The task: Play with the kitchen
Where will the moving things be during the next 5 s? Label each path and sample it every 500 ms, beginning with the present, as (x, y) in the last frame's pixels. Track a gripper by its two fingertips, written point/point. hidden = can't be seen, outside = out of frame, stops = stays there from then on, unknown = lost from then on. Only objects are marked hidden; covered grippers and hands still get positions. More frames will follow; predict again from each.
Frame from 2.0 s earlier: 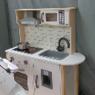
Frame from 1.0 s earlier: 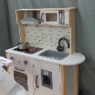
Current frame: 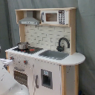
gripper: (6, 59)/(12, 60) (7, 59)/(13, 59) (8, 59)/(13, 60) (8, 58)/(14, 59) (8, 58)/(14, 59) (10, 58)/(13, 58) (12, 58)/(12, 58) stops

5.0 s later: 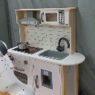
gripper: (12, 58)/(12, 58) (12, 58)/(12, 58) (12, 58)/(12, 58) (11, 56)/(12, 60) (4, 56)/(8, 64) (3, 56)/(7, 63) (2, 56)/(7, 62) outside/(5, 59) outside/(3, 55) outside/(2, 50) outside/(2, 45)

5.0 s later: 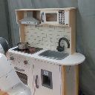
gripper: outside/(2, 45) outside/(0, 40) outside/(1, 37) (0, 27)/(3, 35) (3, 28)/(4, 37) (5, 28)/(6, 37) (9, 28)/(8, 36) (12, 30)/(9, 38) (13, 31)/(10, 39) (15, 33)/(11, 39) (19, 34)/(13, 41)

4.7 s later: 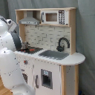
gripper: (16, 33)/(11, 40) (19, 35)/(14, 41) (21, 37)/(16, 43) (22, 38)/(17, 43) (22, 39)/(17, 44) (22, 39)/(18, 44) (22, 40)/(18, 44) (21, 40)/(16, 45) (20, 41)/(15, 45) (23, 44)/(18, 47) (24, 45)/(20, 49)

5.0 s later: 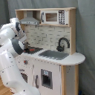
small steel pot: (23, 46) (23, 46) (23, 46) (23, 46) (23, 45) (23, 44) (24, 43) (25, 42) (27, 41) (30, 41) (29, 40)
gripper: (24, 45)/(20, 49) (23, 46)/(20, 49) (23, 46)/(21, 49) (23, 47)/(22, 49) (22, 48)/(22, 48) (21, 46)/(21, 46) (21, 44)/(21, 44) (21, 43)/(21, 43) (23, 42)/(23, 42) (25, 42)/(25, 42) (24, 42)/(24, 42)

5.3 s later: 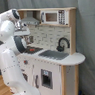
small steel pot: (28, 40) (29, 41) (30, 41) (30, 41) (31, 43) (31, 44) (32, 46) (32, 47) (32, 48) hidden hidden
gripper: (22, 41)/(22, 41) (24, 42)/(24, 42) (25, 42)/(25, 42) (25, 43)/(25, 43) (25, 44)/(25, 44) (26, 46)/(26, 46) (26, 48)/(26, 48) (27, 49)/(27, 49) (27, 51)/(27, 51) (27, 52)/(27, 52) (28, 53)/(28, 53)

